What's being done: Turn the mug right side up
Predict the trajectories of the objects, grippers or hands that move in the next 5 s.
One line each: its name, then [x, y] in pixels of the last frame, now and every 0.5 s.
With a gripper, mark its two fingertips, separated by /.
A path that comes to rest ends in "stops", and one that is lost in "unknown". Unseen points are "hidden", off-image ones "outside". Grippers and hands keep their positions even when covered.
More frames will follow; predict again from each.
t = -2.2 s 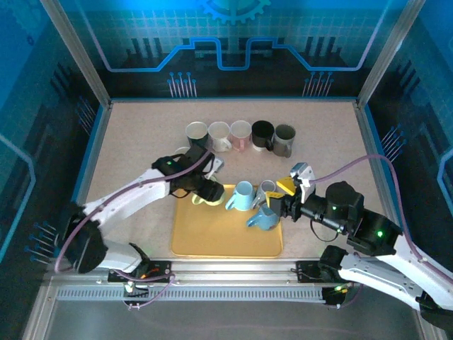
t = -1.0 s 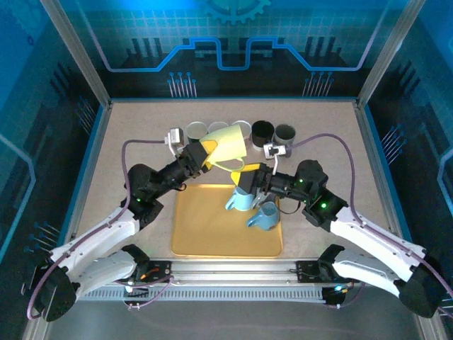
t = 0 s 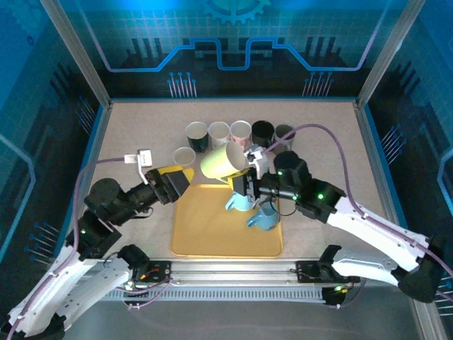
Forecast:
pale green mug: [223, 161] [209, 159] stops
robot's left gripper: [183, 167]/[194, 169] [164, 180]/[187, 188] [164, 182]/[187, 192] [164, 182]/[187, 191] [164, 181]/[187, 190] [166, 180]/[189, 189] [178, 185]/[201, 193] [210, 186]/[231, 202] [229, 182]/[247, 199] [232, 188]/[248, 202] [230, 187]/[243, 199]
robot's right gripper: [230, 179]/[232, 177] [219, 173]/[222, 171] [216, 173]/[218, 171] [220, 173]/[222, 172] [217, 174]/[220, 172] [212, 176]/[223, 169] [221, 169]/[235, 161] [253, 181]/[269, 170] [270, 188]/[287, 177] [269, 195]/[286, 184] [268, 195]/[285, 184]

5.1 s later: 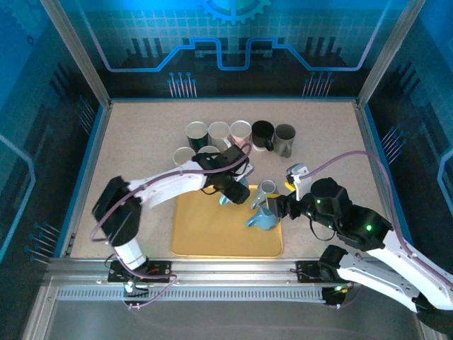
light blue mug: [236, 191] [229, 179] [223, 176] [225, 175] [230, 174] [239, 171] [248, 167] [249, 166] [243, 168] [237, 169] [234, 165]
robot's left gripper: [229, 184]/[242, 196] [221, 176]/[234, 184] [219, 176]/[224, 182] [223, 174]/[225, 181] [227, 175]/[229, 180] [219, 182]/[221, 188] [188, 183]/[205, 185] [173, 192]/[195, 200] [168, 198]/[189, 207] stops
robot's right gripper: [269, 195]/[285, 184] [262, 195]/[277, 185] [246, 201]/[255, 191] [241, 199]/[241, 191] [230, 196]/[230, 194] [237, 195]/[238, 194] [253, 187]/[256, 186] [255, 178]/[258, 177] [250, 182]/[253, 180] [245, 184]/[247, 182] [242, 179]/[244, 178]

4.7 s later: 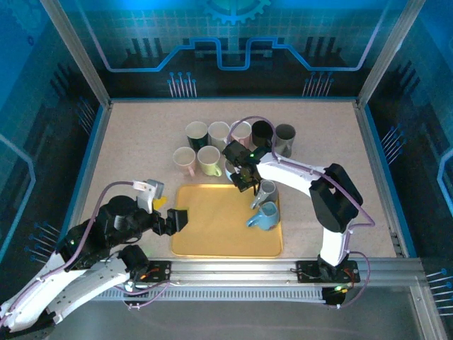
blue patterned mug: [265, 216] [265, 216] [265, 216] [265, 216] [265, 216] [265, 216] [265, 216] [265, 220] [264, 220] [262, 218] [250, 207]
robot's left gripper: [168, 198]/[190, 209] [169, 198]/[190, 208] [169, 197]/[190, 207] [166, 195]/[188, 203] [191, 195]/[213, 206] [244, 196]/[265, 214] [257, 200]/[277, 217] [264, 204]/[281, 221] [267, 211]/[279, 226] [268, 211]/[277, 224] [253, 195]/[265, 207]
robot's right gripper: [244, 183]/[246, 181] [240, 178]/[242, 176] [236, 175]/[245, 171] [248, 173]/[258, 168] [273, 183]/[287, 177] [293, 186]/[309, 180] [302, 188]/[319, 182] stops

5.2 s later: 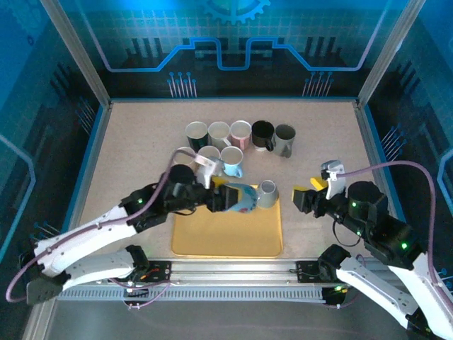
blue patterned mug: [239, 198] [224, 169] [216, 157] [215, 158] [225, 160] [249, 163] [258, 157] [260, 153] [258, 156] [256, 158] [257, 159]
robot's left gripper: [230, 184]/[241, 191] [212, 161]/[216, 159] [206, 151]/[203, 146] [206, 152]/[201, 146] [207, 161]/[199, 154] [182, 172]/[197, 177] [174, 188]/[194, 196] [174, 190]/[193, 199] stops
robot's right gripper: [294, 187]/[310, 180] [257, 189]/[268, 183] [236, 177]/[241, 171] [222, 176]/[223, 173] [235, 178]/[235, 177] [266, 184]/[268, 182] [270, 170]/[272, 168] [268, 167]/[271, 166] [264, 169]/[266, 167] stops

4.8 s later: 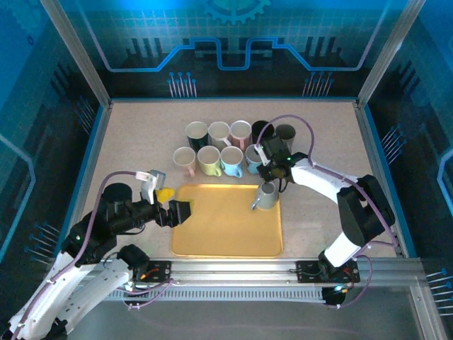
light grey mug: [265, 195] [265, 195] [265, 195] [265, 195] [265, 195] [265, 195] [260, 199] [228, 186] [175, 178] [155, 179] [156, 179]
robot's left gripper: [176, 191]/[194, 201] [176, 190]/[194, 201] [180, 191]/[200, 199] [217, 195]/[237, 214] [253, 184]/[272, 202] [252, 182]/[271, 199] [254, 189]/[268, 200] [229, 180]/[245, 187] [168, 178]/[180, 176] [149, 181]/[160, 176] [152, 179]/[159, 177]
robot's right gripper: [265, 170]/[267, 169] [263, 169]/[270, 165] [271, 160]/[283, 156] [282, 168]/[298, 164] [301, 182]/[320, 176] [301, 190]/[320, 184] [302, 192]/[319, 186] [265, 180]/[277, 175] [204, 187]/[214, 181] [186, 180]/[197, 173] [183, 183]/[193, 172]

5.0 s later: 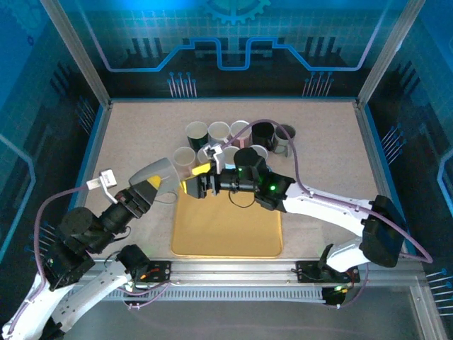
light grey mug: [156, 179] [166, 170] [173, 165] [182, 162] [225, 155] [276, 150] [286, 155] [283, 158] [281, 161] stops
robot's left gripper: [152, 179]/[159, 177] [162, 170]/[166, 170] [173, 162]/[178, 164] [175, 162]/[181, 165] [173, 168]/[187, 172] [175, 180]/[194, 190] [172, 184]/[192, 195] [171, 183]/[191, 194] [172, 182]/[193, 193] [172, 183]/[193, 193] [157, 166]/[184, 170]
robot's right gripper: [182, 182]/[193, 172] [215, 186]/[219, 177] [197, 192]/[196, 184] [187, 182]/[187, 182] [232, 169]/[234, 168] [290, 165]/[293, 164] [291, 170]/[294, 169] [286, 175]/[289, 174] [284, 173]/[288, 172] [281, 173]/[289, 171] [285, 157]/[313, 151]

